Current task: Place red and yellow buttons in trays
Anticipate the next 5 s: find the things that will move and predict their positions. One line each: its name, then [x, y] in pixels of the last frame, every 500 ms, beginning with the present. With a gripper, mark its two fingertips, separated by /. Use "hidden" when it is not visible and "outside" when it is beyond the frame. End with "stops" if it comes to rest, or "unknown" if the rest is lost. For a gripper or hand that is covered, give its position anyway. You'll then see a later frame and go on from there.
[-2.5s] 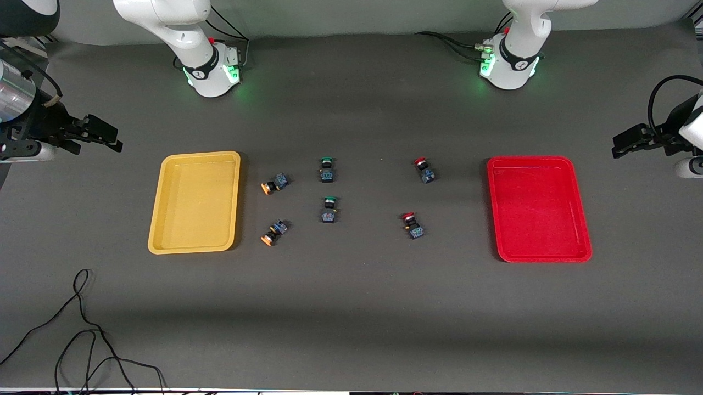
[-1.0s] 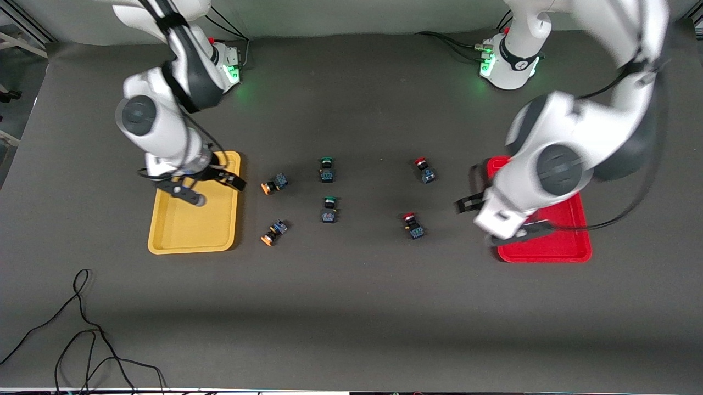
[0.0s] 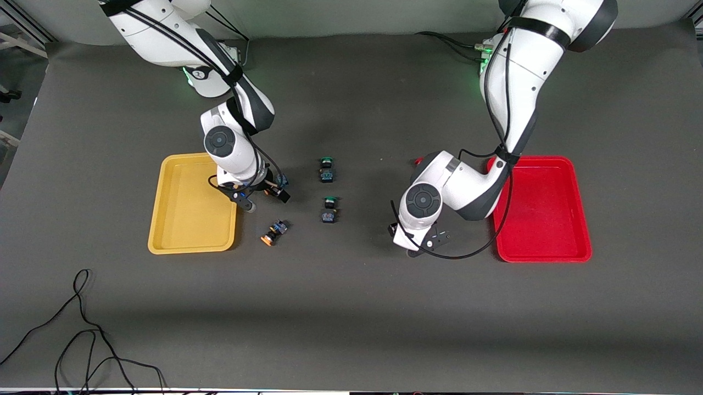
yellow push button: [275, 183] [275, 183] [275, 183] [275, 185] [255, 184] [223, 182] [192, 180] [199, 184] [199, 184] hidden [199, 184]
robot's left gripper: [400, 231]/[426, 219] [403, 229]/[419, 223] [426, 226]/[438, 220] [508, 194]/[524, 189] [520, 184]/[534, 181] [519, 183]/[531, 179] [509, 179]/[539, 168] [431, 170]/[457, 152] [415, 190]/[437, 173] [411, 186]/[432, 173] [415, 179]/[434, 170]
robot's right gripper: [265, 185]/[285, 200] [265, 185]/[284, 199] [261, 178]/[282, 192] [267, 176]/[286, 189] [273, 181]/[282, 188] [222, 181]/[233, 188] [190, 178]/[200, 183] [193, 181]/[206, 187] [178, 183]/[203, 195] [222, 202]/[250, 216] [260, 227]/[283, 240]

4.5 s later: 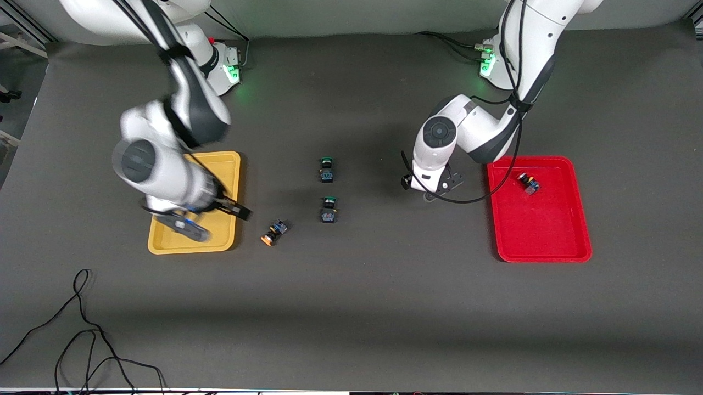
yellow push button: [275, 232] [275, 232] [251, 229] [224, 225] [190, 219] [201, 215] stops
red push button: hidden [423, 172] hidden hidden hidden [545, 205] [536, 206] stops
robot's left gripper: [411, 186]/[432, 173] [415, 180]/[435, 170] [420, 176]/[430, 171] [439, 176]/[448, 172] [517, 196]/[529, 193] [542, 208]/[553, 207] [531, 208]/[547, 207] [548, 205]/[582, 203] [585, 185]/[629, 183] [613, 163]/[659, 162] [607, 148]/[656, 147]
robot's right gripper: [217, 201]/[245, 215] [259, 226]/[283, 240] [269, 233]/[279, 239] [242, 231]/[250, 236] [185, 223]/[194, 227] [198, 219]/[206, 222] [183, 220]/[206, 230] [132, 198]/[162, 205] [82, 159]/[119, 159] [76, 148]/[117, 147] [81, 155]/[121, 154]

